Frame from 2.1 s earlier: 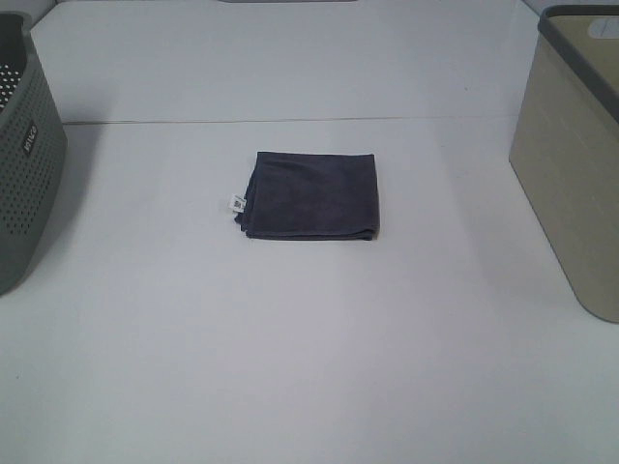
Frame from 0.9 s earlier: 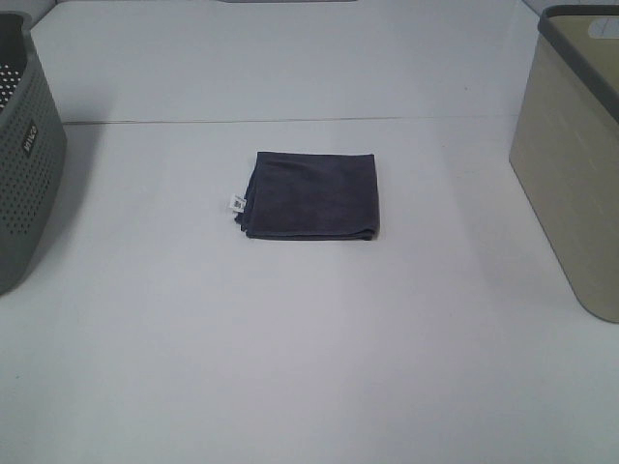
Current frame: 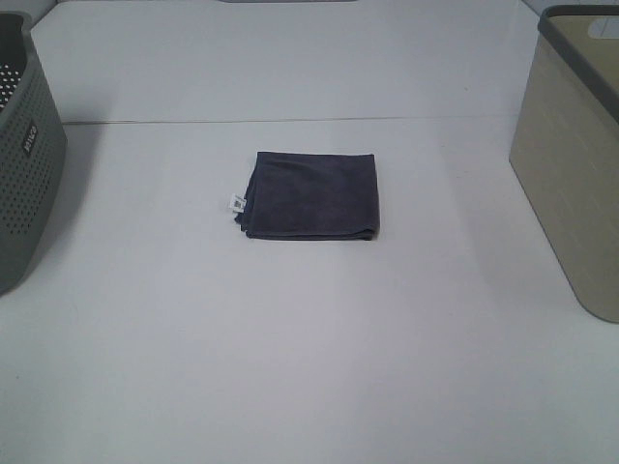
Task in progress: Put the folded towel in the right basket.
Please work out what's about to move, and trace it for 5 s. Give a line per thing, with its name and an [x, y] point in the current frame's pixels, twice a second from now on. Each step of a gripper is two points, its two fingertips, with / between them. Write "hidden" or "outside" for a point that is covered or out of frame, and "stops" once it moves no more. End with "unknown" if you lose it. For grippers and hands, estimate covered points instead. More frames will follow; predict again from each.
dark folded towel: [310, 195] [310, 195] [310, 195] [310, 195] [310, 195] [310, 195] [310, 195] [310, 195] [310, 195] [270, 196] [272, 141]
black robot gripper: outside outside outside outside outside outside [389, 83]/[463, 114] [365, 158]/[428, 184] [336, 173]/[395, 199] [294, 187]/[323, 199] outside

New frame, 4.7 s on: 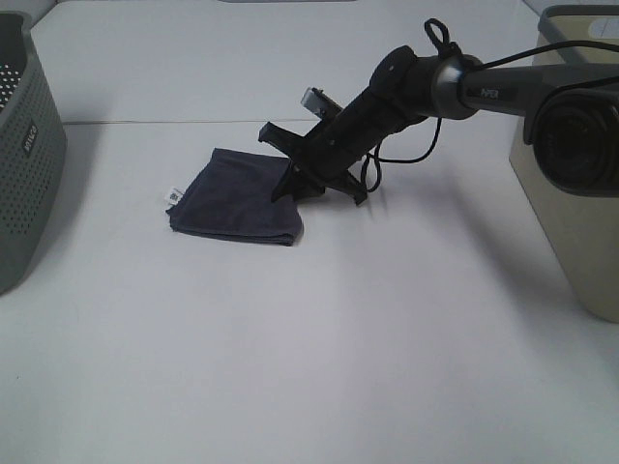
dark folded towel: [239, 197] [301, 91] [346, 14] hidden hidden hidden hidden hidden hidden hidden hidden
black robot gripper: [273, 200]/[279, 201] outside outside outside outside outside [487, 17]/[582, 34] outside outside outside outside

